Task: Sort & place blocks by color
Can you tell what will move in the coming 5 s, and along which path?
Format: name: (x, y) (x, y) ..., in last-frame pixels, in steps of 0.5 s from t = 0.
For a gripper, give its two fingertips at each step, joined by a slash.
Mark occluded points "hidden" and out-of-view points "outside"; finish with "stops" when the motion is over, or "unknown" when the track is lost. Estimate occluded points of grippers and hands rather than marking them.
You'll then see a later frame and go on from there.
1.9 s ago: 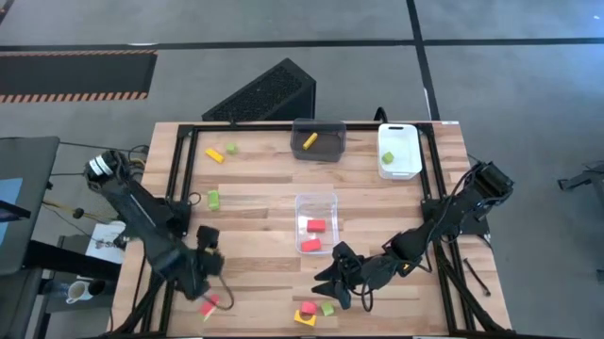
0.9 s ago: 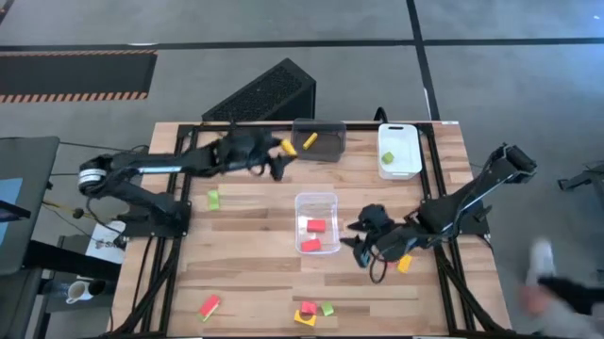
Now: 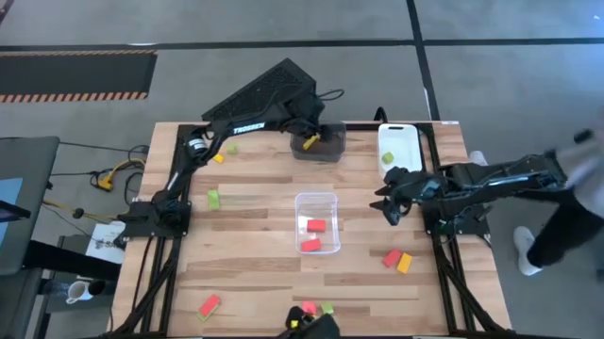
robot's left gripper: (317, 133)/(329, 137) (310, 132)/(327, 137) (296, 113)/(311, 126) (272, 133)/(285, 150) (265, 164)/(275, 178) (257, 195)/(265, 210) (256, 201)/(262, 218) stops
robot's right gripper: (369, 205)/(375, 193) (371, 210)/(375, 198) (362, 202)/(367, 192) (356, 200)/(360, 191) (349, 206)/(353, 197) (349, 207)/(357, 200) (378, 249)/(391, 246) (398, 267)/(414, 267) (395, 270)/(410, 269) (399, 263)/(415, 263) (397, 263)/(409, 263)

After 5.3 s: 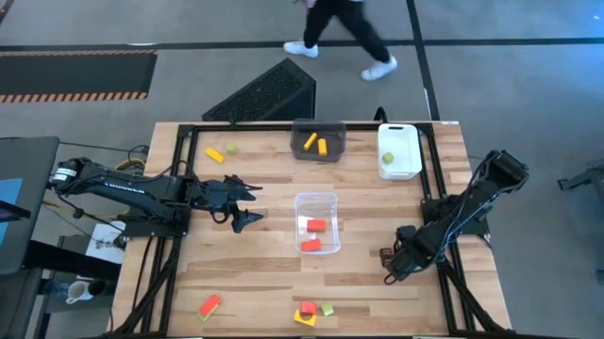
yellow rectangular block: hidden (384, 214) hidden hidden hidden (344, 135) (333, 138) stops
robot's left gripper: (256, 200)/(263, 216) (256, 197)/(263, 213) (261, 193)/(268, 209) (262, 188)/(269, 204) (247, 169)/(256, 184) (244, 166)/(254, 181) (244, 166)/(254, 181) (244, 168)/(254, 183) (262, 191)/(268, 209) (239, 241)/(240, 261) (199, 288)/(214, 302)
robot's right gripper: (402, 261)/(409, 261) (385, 236)/(392, 236) (376, 191)/(383, 190) (384, 161)/(391, 160) (376, 151)/(382, 150) (335, 139)/(340, 138) (323, 136)/(330, 134) (323, 138)/(335, 134) (330, 173)/(339, 163) (352, 222)/(362, 211) (355, 232)/(364, 220)

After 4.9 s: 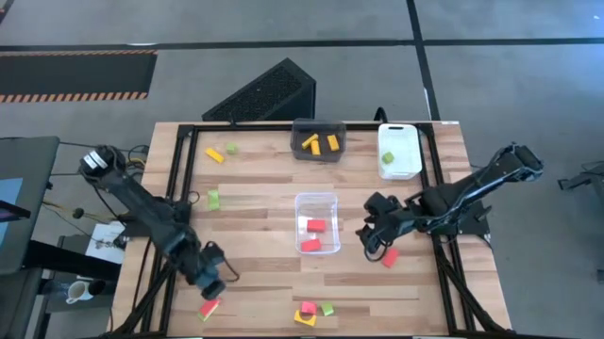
red rectangular block: (209, 304) (209, 304) (209, 304) (208, 303) (229, 278) (282, 217) (317, 188) (339, 178) (336, 164) (327, 189) (321, 206)
robot's left gripper: (200, 283)/(215, 298) (205, 297)/(220, 314) (207, 295)/(219, 311) (211, 301)/(215, 306) (222, 273)/(225, 278) (284, 208)/(287, 212) (316, 183)/(318, 187) (348, 175)/(349, 178) (328, 160)/(330, 164) (320, 204)/(320, 209) (321, 196)/(323, 204)
robot's right gripper: (355, 233)/(365, 221) (354, 232)/(363, 219) (356, 236)/(364, 223) (359, 242)/(366, 228) (360, 245)/(367, 231) (347, 232)/(356, 221) (344, 230)/(353, 219) (350, 224)/(358, 214) (351, 223)/(360, 212) (353, 219)/(363, 208) (353, 219)/(363, 208)

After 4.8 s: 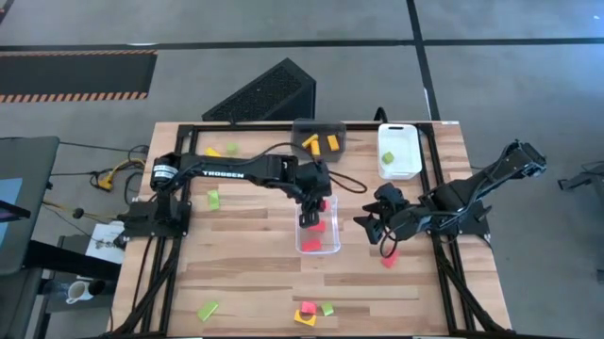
red rectangular block: (321, 204) (322, 209) (323, 214) stops
robot's left gripper: (321, 201)/(322, 207) (317, 192)/(319, 205) (284, 167)/(289, 182) (259, 175)/(266, 187) (257, 174)/(264, 187) (257, 174)/(264, 187) (257, 175)/(264, 188) (259, 173)/(266, 185) (259, 173)/(266, 185) (242, 151)/(251, 164) (239, 165)/(246, 174)
robot's right gripper: (353, 219)/(363, 208) (353, 220)/(363, 208) (360, 235)/(369, 224) (389, 239)/(406, 236) (384, 247)/(402, 245) (384, 249)/(401, 250) (386, 256)/(404, 258) (382, 254)/(398, 257) (379, 256)/(396, 258) (377, 254)/(393, 255) (377, 252)/(393, 253)

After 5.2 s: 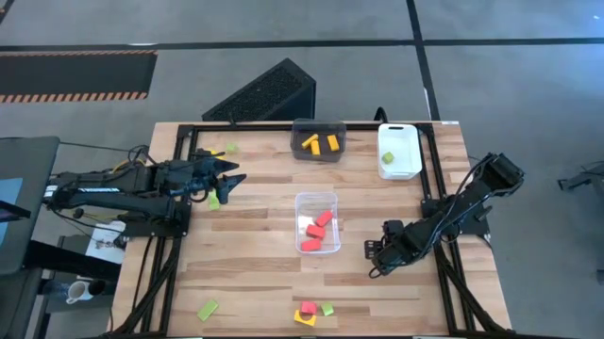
red rectangular block: hidden hidden hidden (370, 229) (347, 217) (326, 209) (321, 210) (317, 215) (312, 214) (308, 213) (306, 213)
robot's left gripper: (239, 166)/(246, 175) (239, 166)/(246, 175) (240, 167)/(246, 176) (240, 166)/(247, 175) (243, 162)/(249, 170) (257, 168)/(260, 178) (259, 174)/(261, 183) (258, 176)/(261, 186) (257, 181)/(260, 191) (212, 204)/(224, 208) (204, 199)/(218, 202)
robot's right gripper: (378, 253)/(394, 253) (379, 253)/(393, 253) (382, 253)/(389, 252) (369, 228)/(376, 227) (346, 219)/(352, 217) (321, 212)/(326, 209) (318, 212)/(322, 208) (313, 219)/(320, 215) (315, 214)/(325, 207) (325, 229)/(331, 219) (328, 230)/(335, 219)

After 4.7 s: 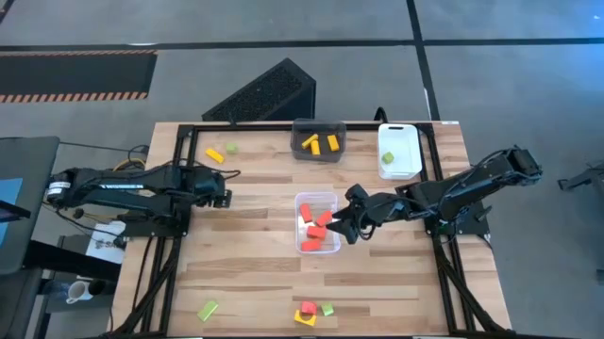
green rectangular block: hidden hidden (222, 202) (255, 191) (310, 173) (365, 155) (379, 152) (382, 154) (386, 155) (392, 156) (398, 157)
robot's left gripper: (208, 200)/(222, 202) (209, 200)/(223, 204) (214, 204)/(224, 208) (254, 200)/(256, 201) (324, 162)/(325, 163) (376, 156)/(377, 157) (385, 150)/(387, 150) (390, 158)/(392, 159) (389, 156)/(394, 163) (384, 151)/(390, 161) (360, 147)/(366, 159)
robot's right gripper: (326, 227)/(332, 217) (330, 235)/(337, 224) (334, 243)/(340, 230) (338, 243)/(344, 230) (358, 210)/(362, 196) (366, 193)/(369, 180) (367, 193)/(370, 181) (367, 193)/(370, 180) (365, 187)/(368, 177) (364, 179)/(367, 170) (364, 179)/(366, 170)

